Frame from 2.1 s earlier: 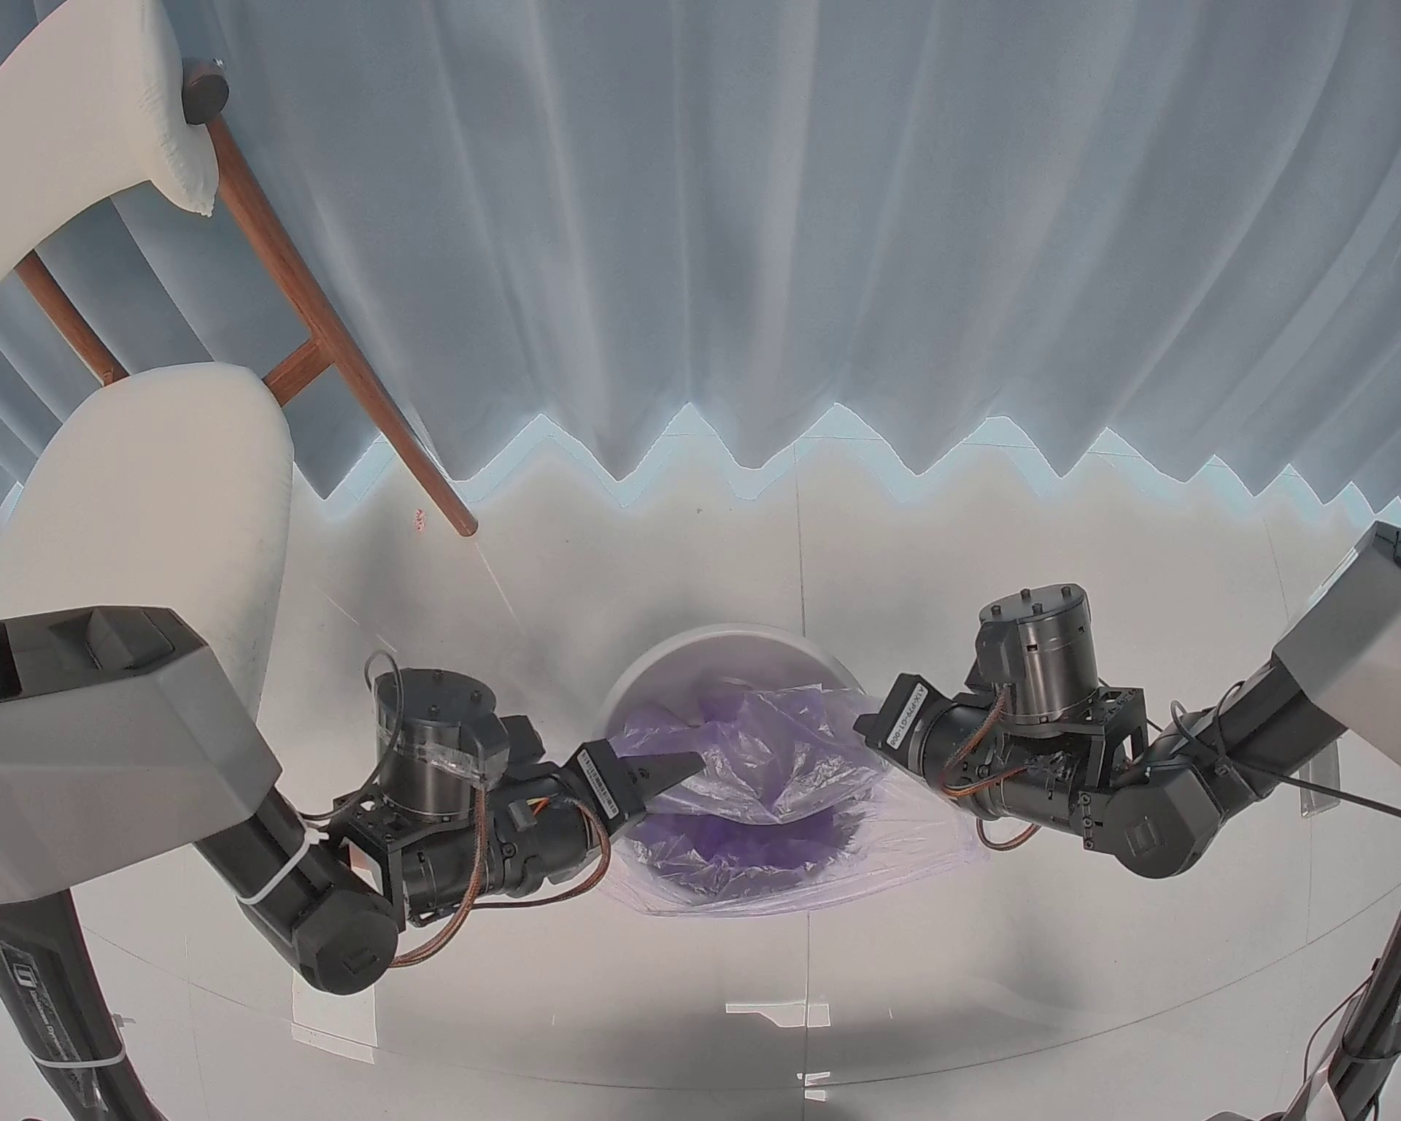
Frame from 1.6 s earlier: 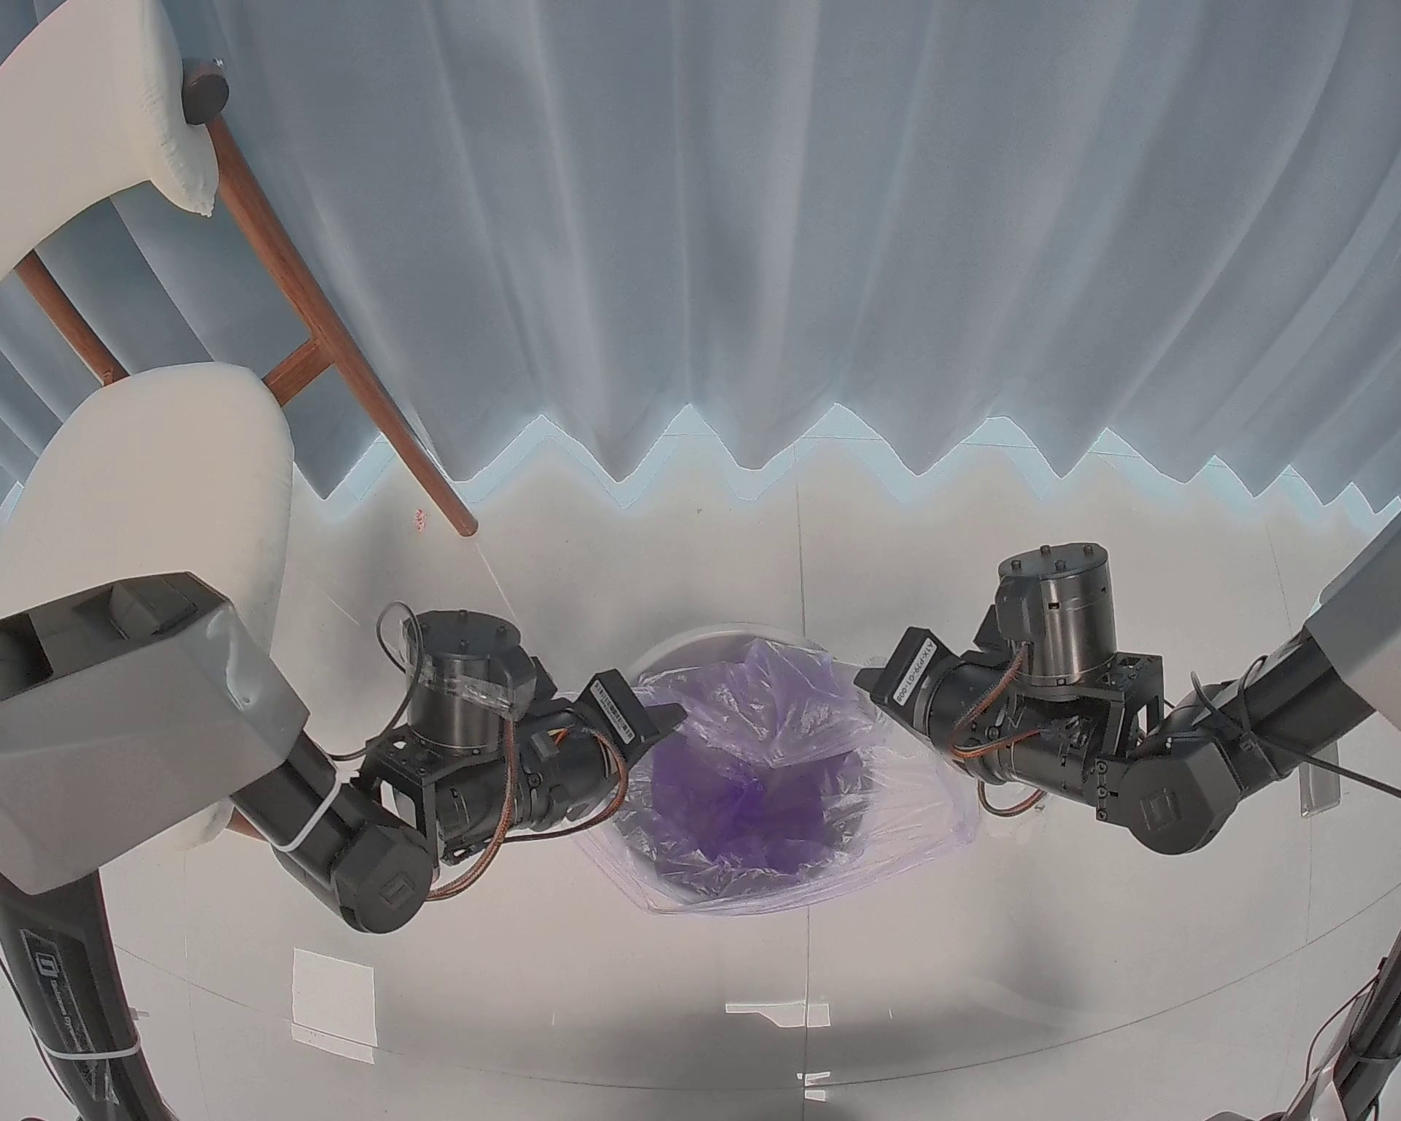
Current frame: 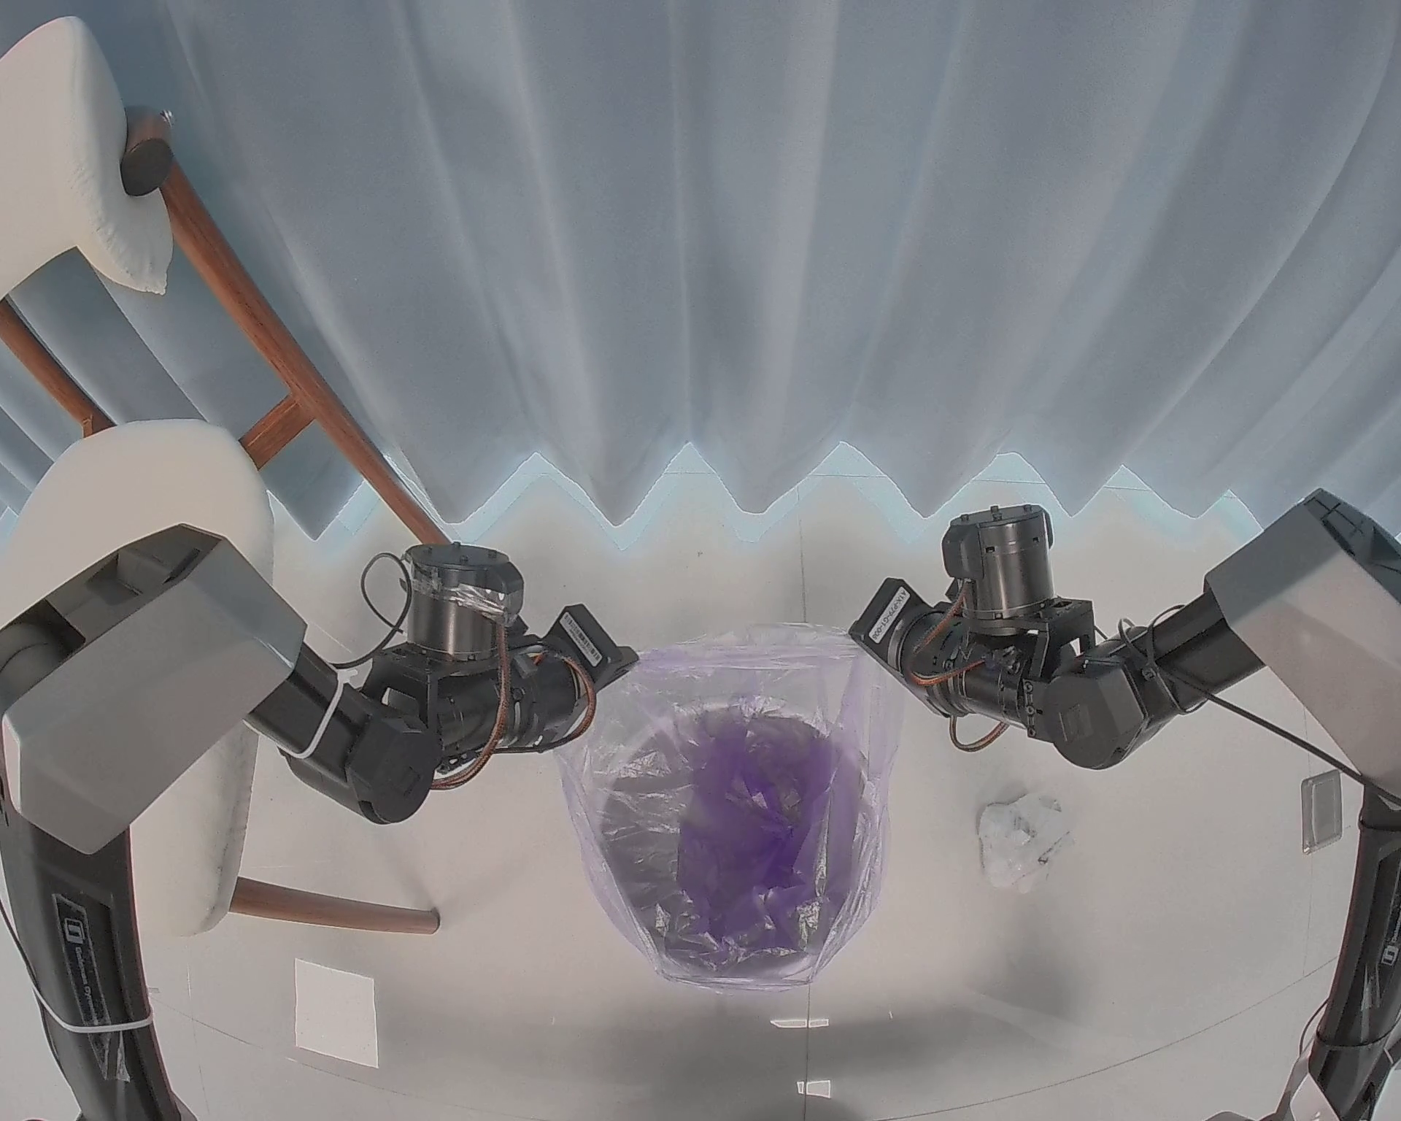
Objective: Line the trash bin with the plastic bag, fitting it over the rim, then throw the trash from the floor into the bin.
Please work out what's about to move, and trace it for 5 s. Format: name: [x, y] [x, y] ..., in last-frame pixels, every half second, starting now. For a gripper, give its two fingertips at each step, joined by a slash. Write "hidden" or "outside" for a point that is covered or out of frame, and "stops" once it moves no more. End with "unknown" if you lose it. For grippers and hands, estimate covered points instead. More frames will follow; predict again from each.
purple plastic bag: [736, 806] [739, 815] [738, 817] [738, 819] [742, 821] [742, 832] [736, 839] [729, 845] [729, 785] [725, 731] [725, 713]
round gray trash bin: [738, 839] [738, 839] [738, 839] [738, 839] [738, 839] [738, 839] [738, 839] [738, 839] [736, 776] [736, 720] [736, 702]
robot's left gripper: [630, 663]/[633, 659] [626, 688]/[629, 685] [620, 706]/[623, 702] [621, 711]/[624, 707] [605, 738]/[609, 734] [598, 747]/[601, 744] [580, 765]/[584, 762] [513, 778]/[573, 707] [499, 826]/[550, 760] [543, 882]/[601, 821] [601, 892]/[634, 861]
robot's right gripper: [857, 635]/[862, 639] [832, 613]/[905, 679] [896, 697]/[974, 739] [873, 755]/[942, 778] [948, 769]/[952, 770] [941, 790]/[945, 791] [919, 824]/[923, 826] [909, 793]/[985, 824] [954, 787]/[1024, 828] stops

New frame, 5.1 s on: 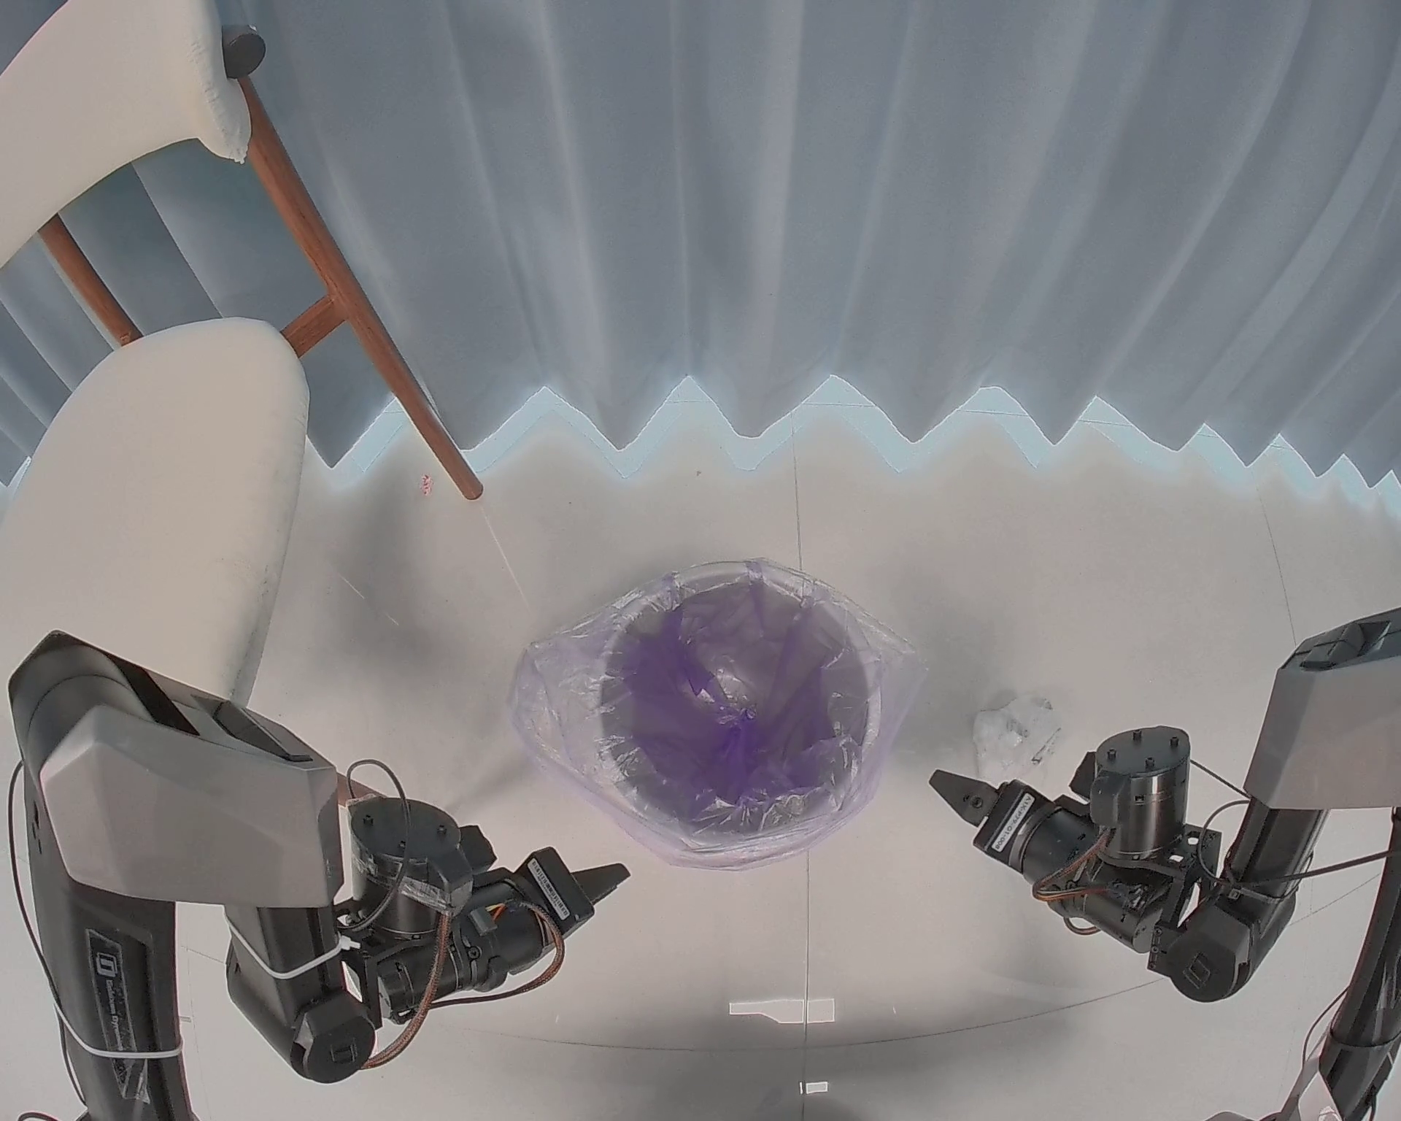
robot's left gripper: [612, 886]/[624, 875] [618, 872]/[621, 869] [634, 815]/[636, 812] [642, 820]/[645, 817] [625, 844]/[654, 816] [628, 843]/[680, 792] [636, 839]/[639, 836] [646, 835]/[649, 833] [643, 840]/[703, 784] [661, 830]/[673, 818] [654, 841]/[657, 838]
robot's right gripper: [940, 785]/[1012, 827] [857, 813]/[938, 846] [828, 779]/[906, 815] [862, 802]/[866, 804] [866, 810]/[871, 813] [862, 813]/[867, 815] [872, 820]/[877, 822] [887, 842]/[892, 844] [875, 853]/[879, 854] [857, 873]/[862, 875] [857, 879]/[862, 881]

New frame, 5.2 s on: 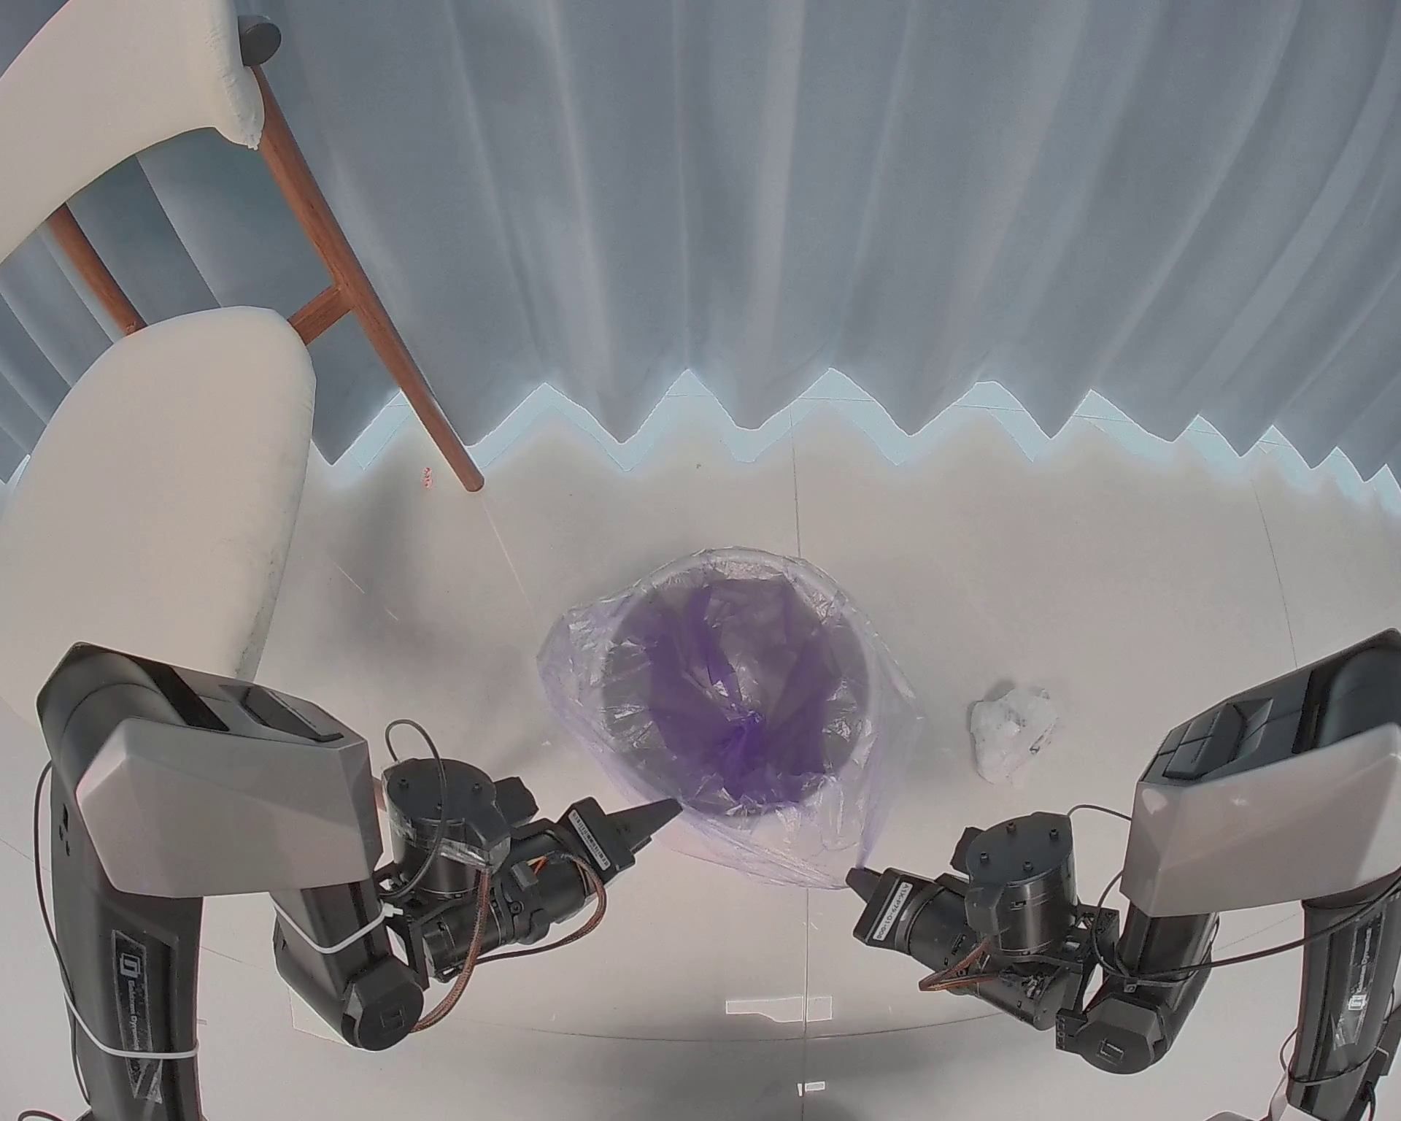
purple plastic bag: [733, 712] [735, 713] [735, 714] [734, 714] [732, 714] [731, 714] [728, 715] [725, 716] [683, 727] stops
round gray trash bin: [736, 690] [736, 690] [736, 690] [736, 690] [736, 690] [735, 690] [732, 691] [729, 692] [685, 703] stops
robot's left gripper: [648, 837]/[676, 810] [658, 814]/[693, 781] [650, 834]/[653, 832] [613, 860]/[616, 858] [592, 867]/[623, 844] [516, 803]/[578, 742] [297, 754]/[339, 694] [223, 746]/[252, 692] [207, 764]/[235, 712] [191, 791]/[233, 747] [181, 793]/[226, 746]
robot's right gripper: [857, 879]/[862, 881] [858, 881]/[863, 882] [859, 888]/[865, 889] [843, 870]/[848, 871] [808, 854]/[886, 875] [865, 844]/[950, 868] [1093, 697]/[1151, 746] [1136, 693]/[1197, 732] [1076, 758]/[1144, 782] [916, 766]/[995, 790] [855, 727]/[928, 755]

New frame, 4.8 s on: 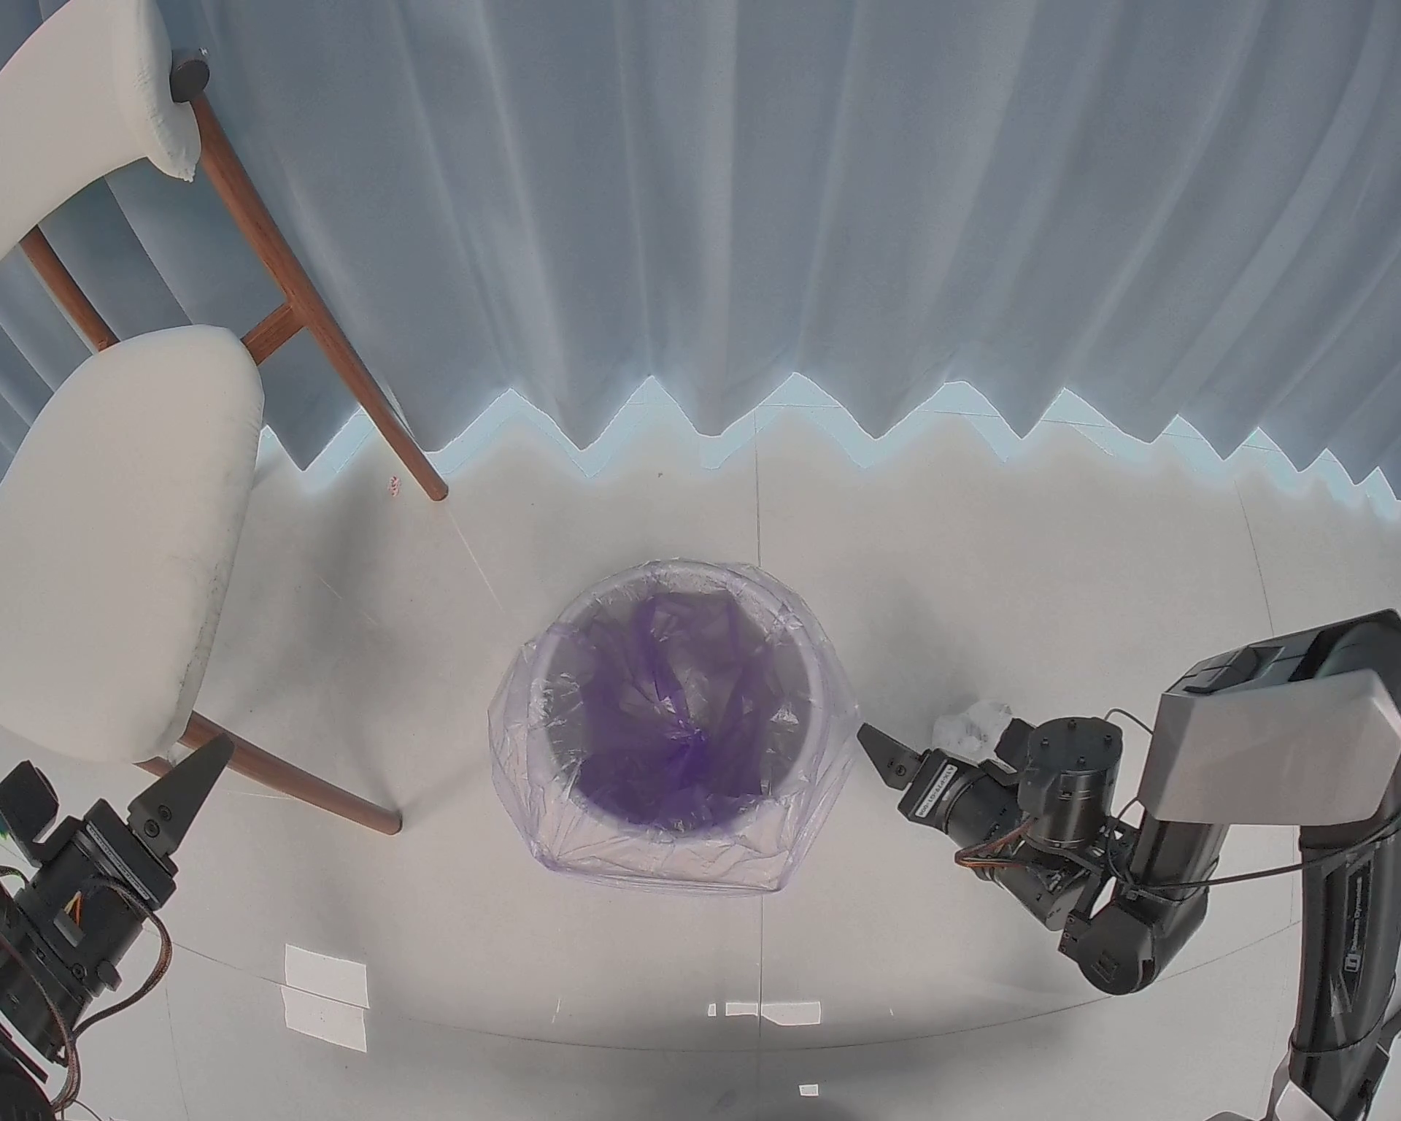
robot's left gripper: [184, 792]/[228, 747] [181, 794]/[226, 745] [181, 796]/[227, 747] [180, 797]/[227, 748] [202, 812]/[252, 768] [341, 885]/[410, 843] [462, 875]/[531, 850] [476, 896]/[546, 875] [498, 841]/[561, 805] [505, 844]/[560, 812] [530, 822]/[534, 820]
robot's right gripper: [868, 735]/[945, 764] [875, 730]/[882, 733] [866, 753]/[870, 755] [859, 770]/[864, 772] [836, 731]/[910, 764] [965, 655]/[1032, 713] [1053, 631]/[1108, 699] [1062, 634]/[1117, 702] [1059, 637]/[1115, 704] [1053, 644]/[1110, 710] [1052, 652]/[1110, 717]

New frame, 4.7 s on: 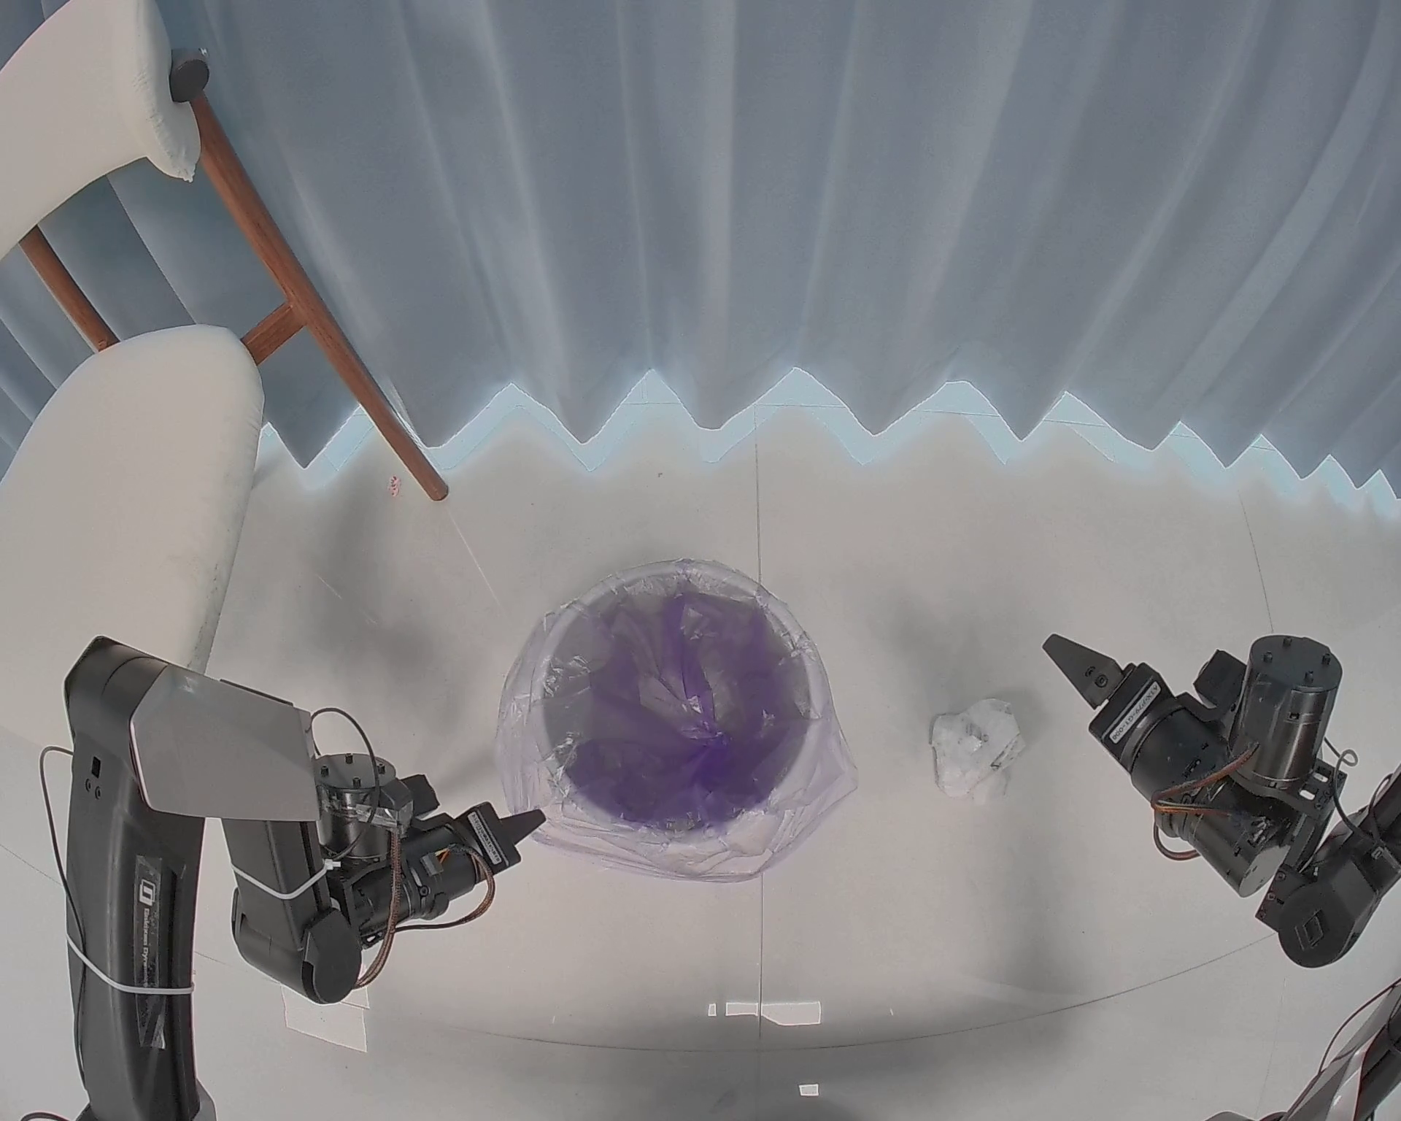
robot's left gripper: [528, 827]/[541, 820] [534, 815]/[537, 813] [539, 824]/[542, 822] [506, 845]/[568, 825] [466, 831]/[544, 805] [369, 790]/[444, 757] [268, 711]/[324, 664] [193, 735]/[249, 701] [138, 715]/[186, 676] [132, 715]/[180, 675] [135, 728]/[193, 697]
robot's right gripper: [1053, 649]/[1110, 714] [1054, 654]/[1113, 720] [1060, 667]/[1119, 731] [1062, 674]/[1121, 737] [1062, 706]/[1122, 766] [1013, 761]/[1082, 809] [922, 783]/[999, 815] [862, 742]/[938, 774] [840, 731]/[914, 762] [865, 754]/[869, 756] [862, 769]/[868, 770]

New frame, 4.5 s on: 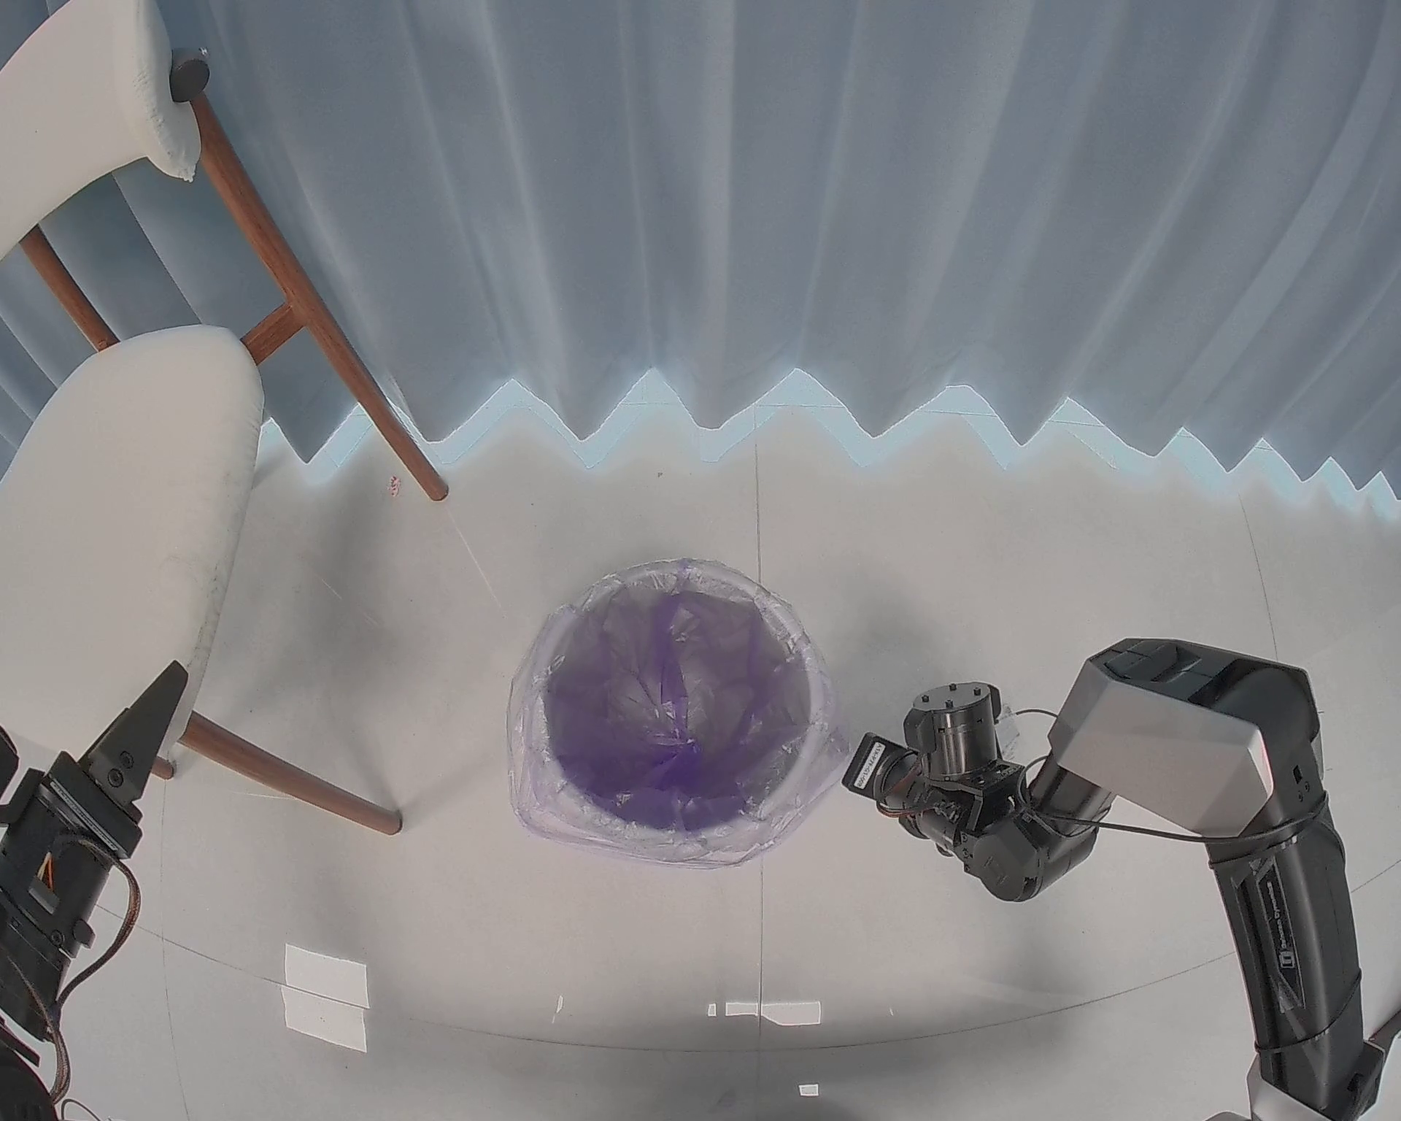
purple plastic bag: [674, 714] [674, 714] [674, 714] [674, 714] [674, 714] [649, 730] [674, 739] [703, 748] [732, 765] [756, 775] [754, 784]
round gray trash bin: [676, 705] [676, 705] [676, 705] [676, 705] [676, 705] [653, 721] [679, 727] [710, 739] [743, 756] [769, 765] [766, 775]
robot's left gripper: [132, 715]/[180, 675] [135, 728]/[193, 697] [136, 731]/[197, 703] [138, 738]/[199, 711] [140, 742]/[202, 714] [143, 754]/[207, 726] [142, 756]/[206, 729] [174, 771]/[237, 750] [274, 825]/[300, 804] [335, 821]/[397, 842] [392, 785]/[470, 822]
robot's right gripper: [865, 754]/[869, 756] [862, 769]/[868, 770] [873, 739]/[954, 779] [783, 763]/[881, 832] [713, 792]/[812, 855] [717, 808]/[754, 833] [796, 781]/[810, 787] [837, 727]/[851, 728] [889, 715]/[899, 711] [910, 706]/[920, 702] [916, 717]/[927, 713]

